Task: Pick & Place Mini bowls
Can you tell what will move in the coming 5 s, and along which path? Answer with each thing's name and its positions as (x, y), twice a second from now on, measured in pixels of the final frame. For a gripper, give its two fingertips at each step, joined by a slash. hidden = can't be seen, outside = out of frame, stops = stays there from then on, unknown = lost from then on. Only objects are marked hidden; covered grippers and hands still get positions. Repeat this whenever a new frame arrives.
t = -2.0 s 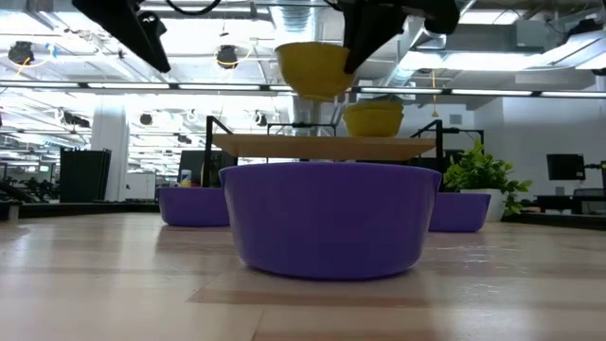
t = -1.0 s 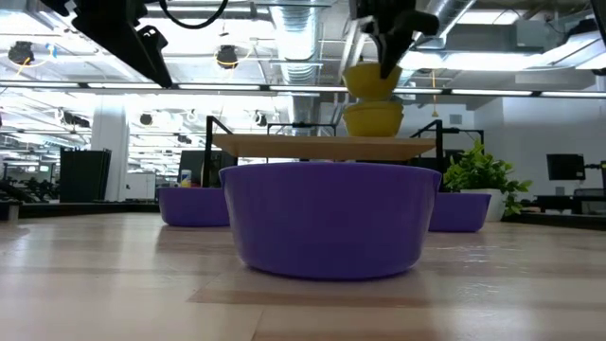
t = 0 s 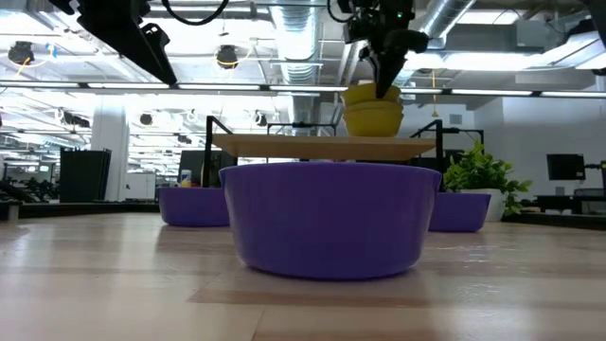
purple bowl: (448, 211) (448, 211) (448, 211) (448, 211) (448, 211) (448, 211) (448, 211) (448, 211) (448, 211) (448, 211) (452, 197)
robot's left gripper: (175, 84)/(159, 72) (176, 83)/(160, 72) (178, 81)/(161, 71) (178, 81)/(161, 71) (178, 81)/(161, 71) (176, 81)/(156, 68) (176, 79)/(156, 66) (182, 73)/(163, 58) (188, 68)/(170, 51) (198, 59)/(183, 41) (200, 58)/(185, 39)
robot's right gripper: (378, 98)/(378, 98) (377, 101)/(377, 101) (379, 101)/(377, 101) (378, 98)/(375, 98) (377, 74)/(373, 74) (392, 9)/(390, 17) (469, 31)/(464, 42) (462, 112)/(456, 118) (466, 163)/(460, 165) (456, 190)/(450, 190) (462, 211)/(455, 211)

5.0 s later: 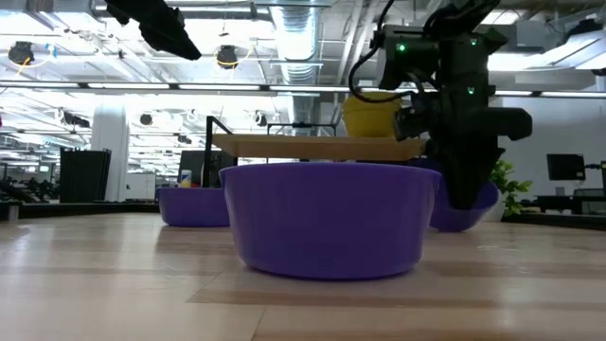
purple bowl: (452, 197) (458, 212) (458, 212) (458, 212) (458, 212) (446, 201) (404, 149) (360, 87) (341, 67) (322, 47) (309, 49)
robot's left gripper: (200, 58)/(185, 39) (201, 57)/(187, 40) (201, 57)/(187, 40) (201, 57)/(188, 39) (203, 55)/(189, 37) (205, 52)/(192, 33) (212, 47)/(200, 27) (222, 52)/(207, 36) outside (241, 4)/(219, 1) (247, 33)/(220, 43)
robot's right gripper: (462, 211)/(455, 211) (460, 186)/(453, 188) (467, 185)/(458, 188) (471, 188)/(461, 190) (473, 206)/(465, 207) (471, 201)/(470, 201) (417, 124)/(417, 124) (381, 40)/(381, 40) (349, 27)/(349, 27) (350, 11)/(350, 11) (353, 35)/(353, 35)

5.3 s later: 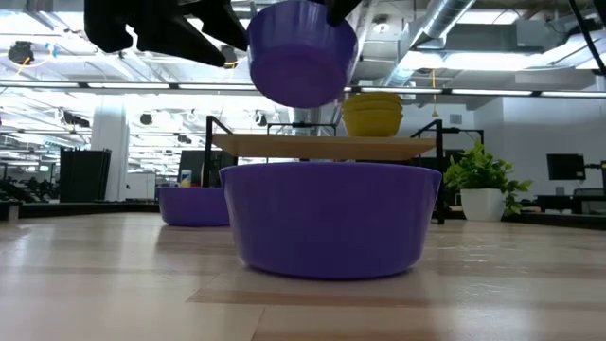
purple bowl: (302, 54) (284, 77) (276, 86) (271, 96) (266, 108) (261, 106) (252, 119) (250, 106) (263, 91) (281, 93) (294, 98)
robot's left gripper: (250, 47)/(222, 60) (251, 46)/(223, 59) (244, 70)/(213, 85) (248, 85)/(224, 95) (233, 94)/(226, 96) (231, 101)/(231, 101) (222, 126)/(222, 126) (226, 111)/(226, 111) (243, 74)/(243, 74) (291, 39)/(291, 39) (282, 95)/(282, 95)
robot's right gripper: (334, 25)/(334, 25) (312, 45)/(312, 45) (309, 66)/(309, 66) (305, 66)/(305, 66) (305, 94)/(305, 94) (279, 53)/(275, 54) (346, 26)/(338, 37) (375, 14)/(371, 20) (383, 19)/(382, 25) (405, 24)/(405, 33) (426, 18)/(426, 28)

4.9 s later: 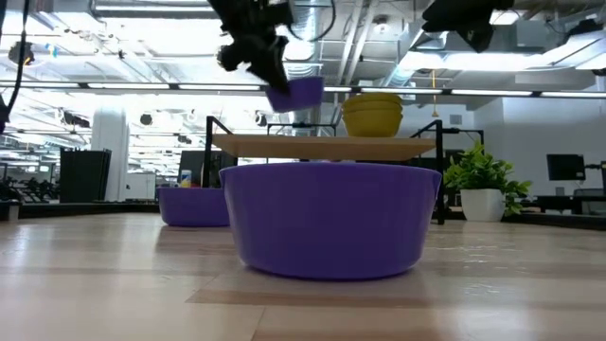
purple bowl: (295, 95) (290, 110) (287, 120) (286, 123) stops
robot's left gripper: (288, 90)/(288, 90) (278, 111)/(278, 112) (279, 115)/(279, 115) (280, 120)/(279, 120) stops
robot's right gripper: (423, 21)/(423, 30) (433, 28)/(432, 37) (433, 26)/(431, 35) (433, 26)/(431, 35) (444, 27)/(442, 36) (456, 9)/(453, 18) (444, 27)/(443, 35) (442, 2)/(437, 13) outside/(450, 9) (473, 5)/(465, 16) (479, 23)/(473, 34)

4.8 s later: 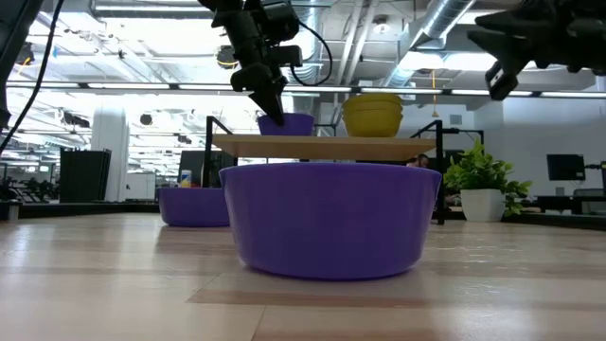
robot's left gripper: (280, 122)/(280, 122) (280, 122)/(280, 122) (282, 122)/(281, 122) (282, 101)/(279, 102) (275, 33)/(271, 29) (231, 47)/(220, 38) (167, 101)/(148, 94) (134, 126)/(111, 121) (151, 150)/(127, 150) (185, 149)/(167, 149) (190, 159)/(172, 159)
robot's right gripper: (474, 25)/(467, 35) (489, 18)/(482, 28) stops

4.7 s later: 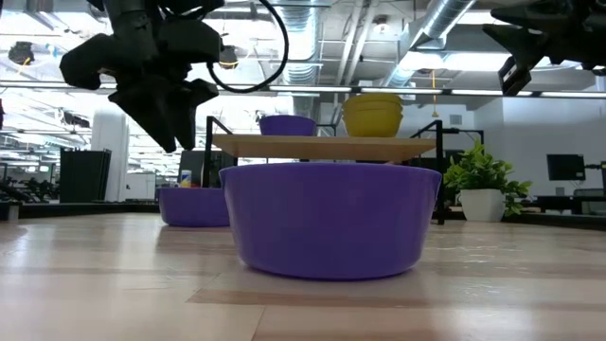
purple bowl: (200, 207) (201, 207) (203, 207) (205, 207) (211, 166) (234, 110) (252, 46) (265, 17) (279, 0) (300, 0) (313, 2)
robot's left gripper: (189, 148)/(171, 148) (188, 176)/(170, 177) (186, 201)/(171, 203) (182, 201)/(181, 201) (186, 156)/(185, 156) (209, 101)/(209, 101) (239, 25)/(239, 25) outside outside outside (312, 13)/(312, 13)

